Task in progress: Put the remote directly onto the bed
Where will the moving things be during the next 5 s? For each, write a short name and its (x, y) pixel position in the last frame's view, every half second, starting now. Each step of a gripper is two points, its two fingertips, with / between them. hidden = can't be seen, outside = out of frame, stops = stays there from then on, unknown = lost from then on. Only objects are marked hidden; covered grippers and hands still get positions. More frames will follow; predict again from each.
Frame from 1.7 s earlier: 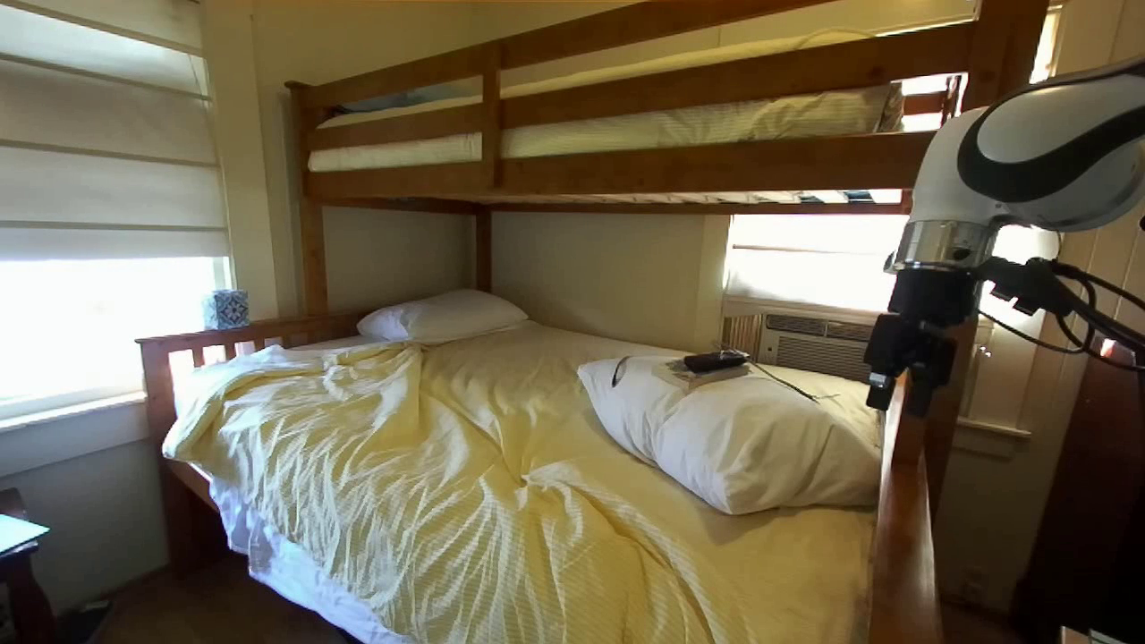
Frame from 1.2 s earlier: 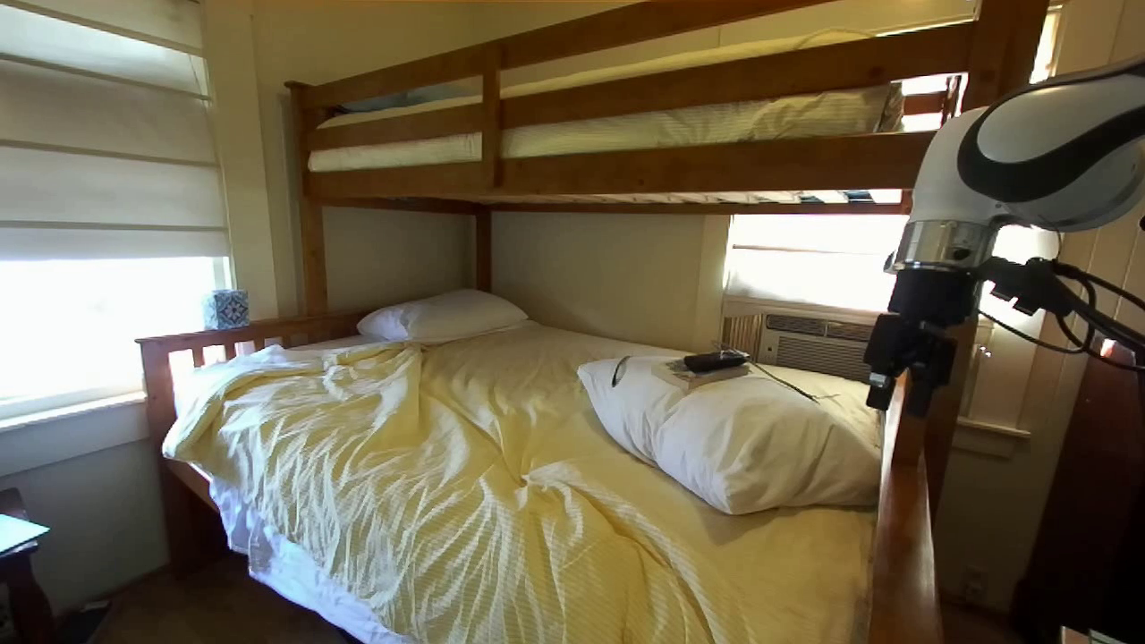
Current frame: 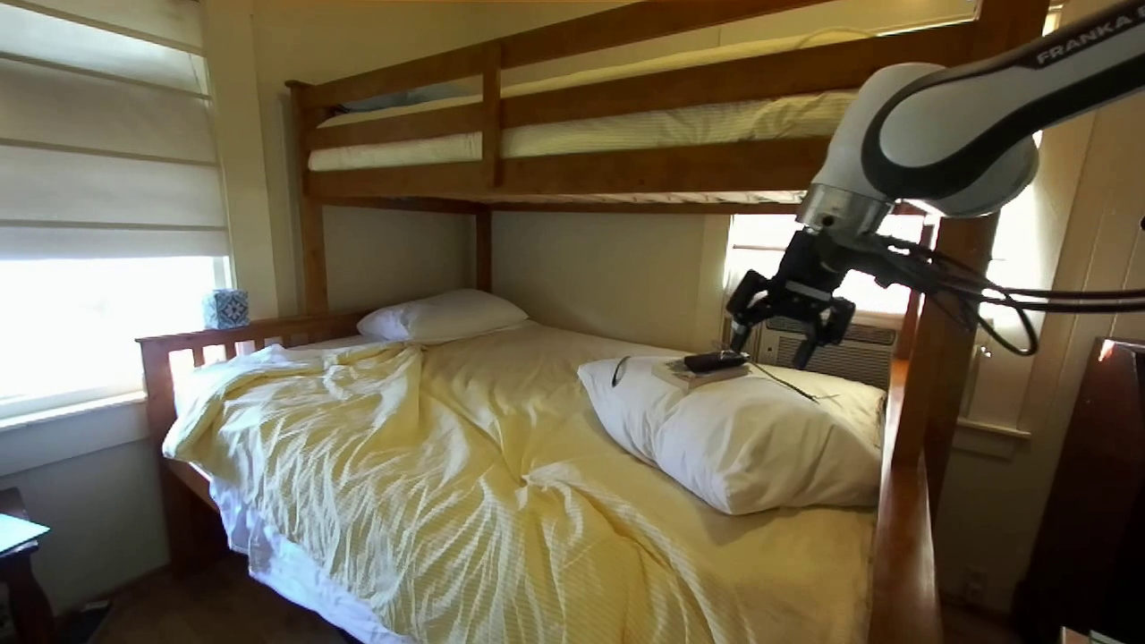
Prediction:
gripper: (794, 365)/(736, 351) (713, 339)/(656, 318) (732, 332)/(680, 312) (732, 331)/(680, 311) (755, 314)/(709, 294) (758, 305)/(719, 287) (755, 314)/(718, 296) (709, 344)/(677, 320) (701, 348)/(669, 324) (727, 347)/(691, 332) (737, 360)/(701, 346)

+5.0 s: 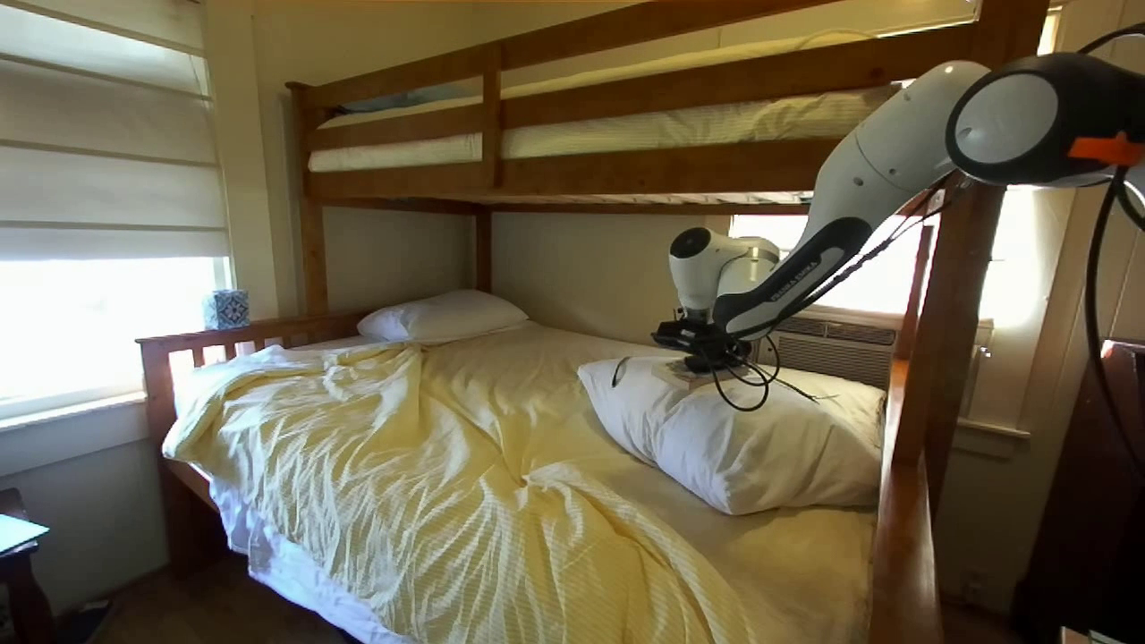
gripper: (737, 360)/(701, 346) (741, 362)/(706, 348) (717, 340)/(684, 323) (701, 355)/(669, 338) (692, 347)/(659, 332) (698, 360)/(666, 345) (710, 366)/(679, 350) stops

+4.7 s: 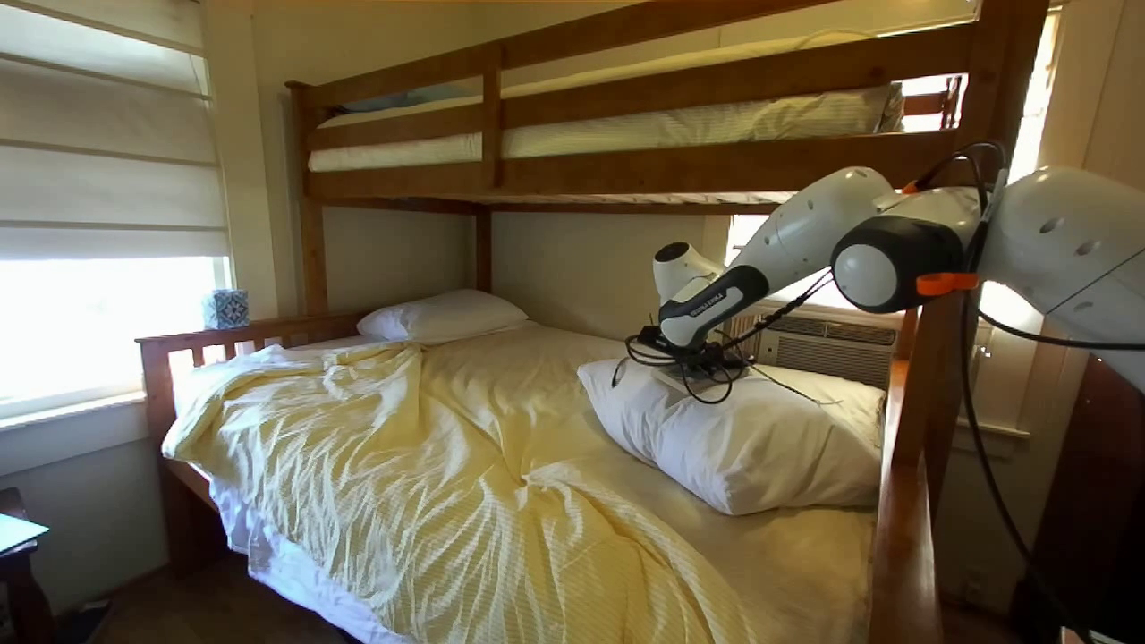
black remote control: (716, 361) (716, 361) (716, 361) (716, 361) (688, 350) (619, 387) (569, 423) (558, 432) stops
gripper: (713, 372)/(682, 360) (708, 366)/(678, 353) (712, 369)/(683, 357) (710, 368)/(688, 360) (684, 358)/(662, 349) (617, 338)/(593, 328) (609, 343)/(582, 333) (630, 364)/(596, 353) (630, 373)/(597, 366) (624, 407)/(593, 414) (621, 400)/(592, 411)

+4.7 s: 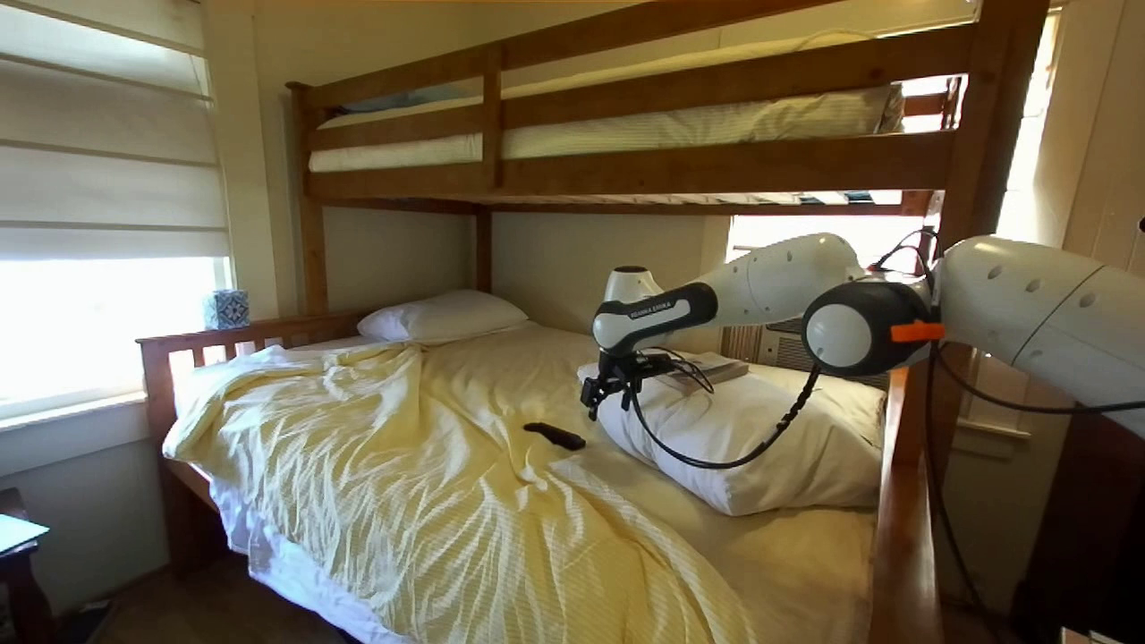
gripper: (626, 409)/(596, 418) (618, 392)/(590, 404) (599, 407)/(574, 423) (598, 402)/(573, 419) (591, 405)/(567, 424) (594, 420)/(567, 435) (595, 429)/(566, 439) (602, 431)/(572, 436) (571, 436)/(544, 434) (586, 439)/(559, 445) (599, 435)/(575, 451)

